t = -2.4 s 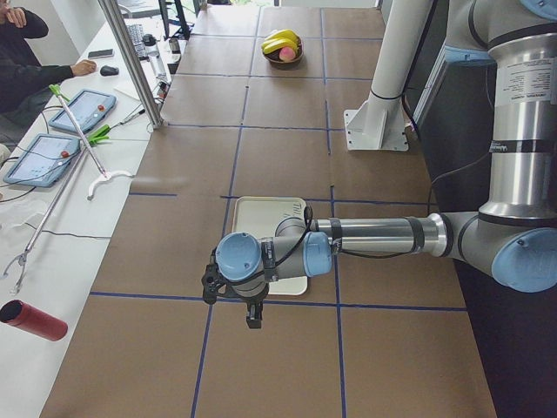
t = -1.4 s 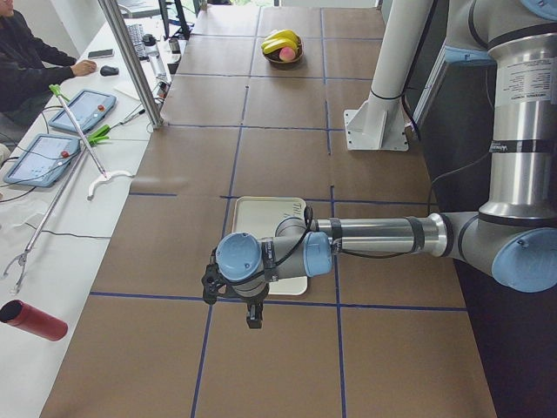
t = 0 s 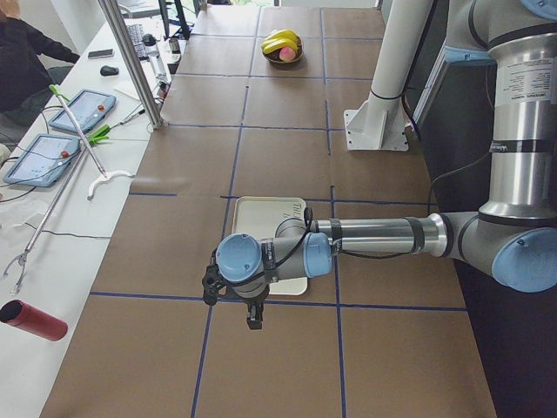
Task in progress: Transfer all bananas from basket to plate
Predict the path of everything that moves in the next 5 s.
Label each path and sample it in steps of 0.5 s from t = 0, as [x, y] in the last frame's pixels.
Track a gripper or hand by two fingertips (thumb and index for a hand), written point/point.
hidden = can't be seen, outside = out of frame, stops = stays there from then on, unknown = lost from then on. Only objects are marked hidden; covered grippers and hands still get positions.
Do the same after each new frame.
clear bottle with black lid: [154, 55] [154, 55] [154, 55] [154, 55] [153, 55] [150, 54] [147, 53] [128, 51] [96, 50] [67, 48] [63, 51]
hand on the right: outside outside outside outside outside outside [143, 46]/[151, 50] [124, 45]/[134, 50] [92, 44]/[104, 49] [61, 43]/[75, 48] [55, 43]/[71, 50]
robot's right gripper: outside outside outside outside [277, 12]/[276, 6] [285, 29]/[283, 23] [288, 37]/[287, 32] [287, 43]/[286, 38] stops

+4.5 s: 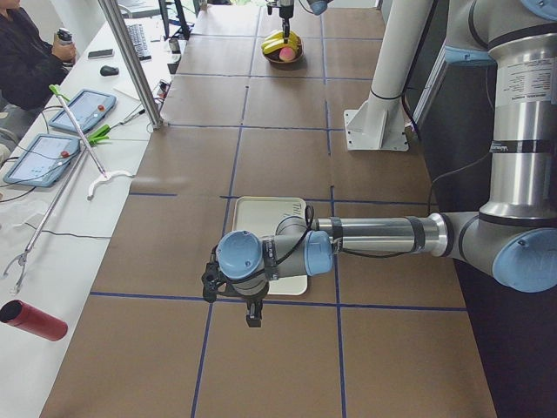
yellow banana: [282, 36] [282, 36] [282, 34] [281, 29] [281, 25] [282, 37] [282, 50] [285, 61] [293, 69] [297, 71] [301, 72]
clear bottle with black lid: [67, 48] [63, 50] [58, 45] [51, 24] [45, 4] hidden hidden hidden [43, 6] [51, 28] [59, 49]
hand on the left: [57, 42]/[61, 35] [61, 39]/[68, 33] [67, 37]/[77, 32] [79, 40]/[88, 36] [90, 42]/[98, 39] [90, 42]/[98, 39] [90, 42]/[98, 39] [90, 42]/[98, 39] [87, 41]/[96, 39] [75, 39]/[84, 36] [62, 36]/[71, 34]
hand on the right: [61, 43]/[75, 48] [56, 43]/[71, 49] [48, 37]/[64, 43] [36, 19]/[48, 22] [25, 3]/[34, 2] outside outside outside [23, 5]/[33, 5] [36, 23]/[50, 27] [50, 41]/[66, 50]
robot's left gripper: [258, 317]/[260, 283] [258, 316]/[259, 282] [258, 317]/[259, 283] [258, 316]/[259, 282] [255, 311]/[257, 277] [242, 285]/[245, 252] [236, 232]/[239, 202] [238, 181]/[236, 153] [246, 126]/[238, 101] [272, 89]/[262, 65] [284, 81]/[274, 59]
robot's right gripper: [287, 44]/[286, 39] [287, 45]/[286, 39] [286, 44]/[286, 41] [286, 39]/[285, 36] [287, 19]/[286, 18] [280, 17]/[280, 17] [279, 34]/[280, 35] [293, 57]/[292, 58] [302, 64]/[301, 65] [304, 66]/[303, 68] [306, 67]/[305, 68]

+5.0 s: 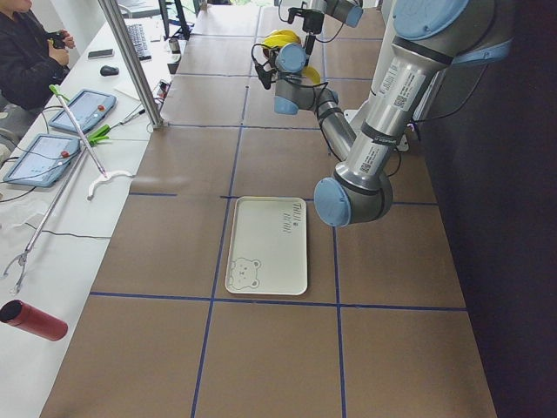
yellow banana: [301, 72] [301, 72] [298, 76] [287, 89] [277, 101] [269, 156] [262, 217] [261, 249] [260, 261] [259, 266] [258, 271]
clear bottle with black lid: [59, 50] [63, 42] [75, 38] [106, 44] [138, 50] [144, 51] stops
hand on the right: [50, 43]/[67, 51] [55, 34]/[71, 39] [65, 30]/[80, 32] [89, 36]/[101, 38] [112, 42]/[121, 44] [110, 46]/[118, 49] [102, 51]/[110, 53] [103, 51]/[112, 55] [102, 52]/[110, 55] [100, 52]/[107, 55] [98, 52]/[105, 56]
robot's left gripper: [285, 81]/[275, 59] [291, 79]/[281, 59] [289, 73]/[285, 64] [286, 74]/[283, 66] [269, 99]/[267, 92] [256, 153]/[254, 146] [251, 222]/[249, 214] [250, 258]/[248, 250] [250, 267]/[248, 259] [249, 268]/[247, 259] [249, 272]/[245, 251]
robot's right gripper: [306, 67]/[305, 68] [306, 67]/[305, 68] [306, 66]/[305, 68] [308, 59]/[305, 64] [310, 52]/[306, 58] [302, 47]/[301, 52] [288, 44]/[288, 43] [285, 43]/[285, 40] stops

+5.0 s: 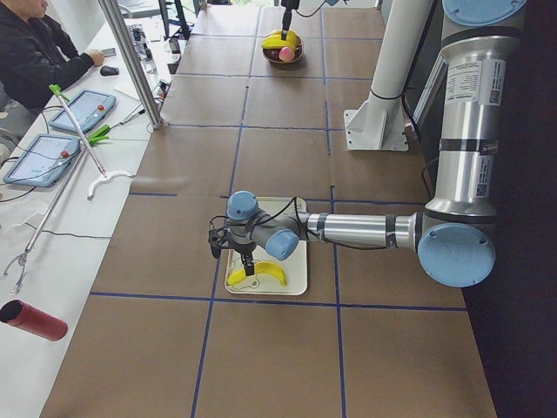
robot's left gripper: [249, 272]/[245, 250] [246, 236]/[241, 213] [247, 197]/[241, 174] [255, 172]/[247, 151] [257, 165]/[249, 145] stops
robot's right gripper: [284, 42]/[284, 38] [285, 40]/[283, 35] [288, 32]/[286, 25] [292, 32]/[289, 23] [292, 35]/[289, 26] [291, 38]/[289, 30] stops

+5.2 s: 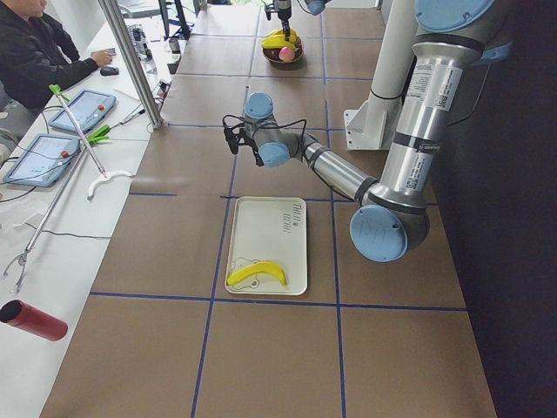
yellow banana: [279, 39] [278, 32] [277, 25] [281, 36] [284, 48] [288, 60] [294, 62] [301, 65] stops
robot's left gripper: [259, 163]/[251, 143] [259, 163]/[251, 143] [259, 163]/[251, 143] [257, 150]/[248, 129] [257, 122]/[247, 102] [267, 96]/[255, 74] [272, 83]/[262, 61] [285, 80]/[276, 60] [295, 79]/[287, 58] [296, 77]/[289, 58] [295, 71]/[292, 62]
robot's right gripper: [289, 41]/[287, 34] [287, 40]/[286, 36] [286, 27]/[284, 22] [282, 22]/[281, 20] [280, 33]/[279, 34] [295, 55]/[293, 59] [310, 63]/[308, 68] stops

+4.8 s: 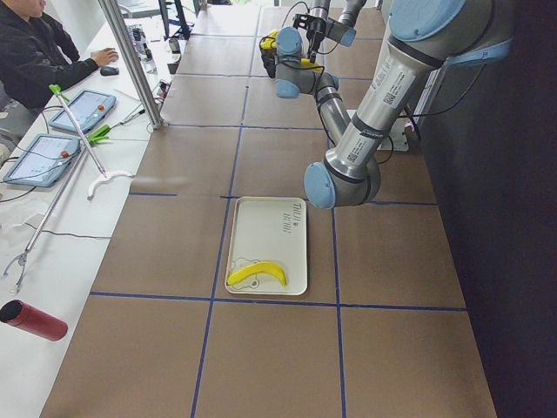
yellow banana: [303, 65] [303, 66] [294, 94] [280, 140] [268, 185] [272, 216] [275, 244] [270, 249] stops
robot's left gripper: [295, 72]/[291, 62] [295, 71]/[292, 63] [281, 82]/[277, 74] [259, 124]/[255, 117] [259, 190]/[257, 182] [268, 231]/[266, 222] [266, 248]/[263, 240] [264, 251]/[262, 241] [259, 252]/[254, 231] [259, 214]/[253, 193] [263, 180]/[254, 161]
robot's right gripper: [313, 63]/[310, 69] [314, 60]/[309, 70] [313, 55]/[308, 67] [292, 49]/[289, 56] [274, 40]/[273, 39] [272, 33]/[270, 29] [271, 30]/[269, 25] [271, 29]/[269, 24] [271, 29]/[269, 24] [274, 25]/[272, 19] [286, 22]/[283, 16]

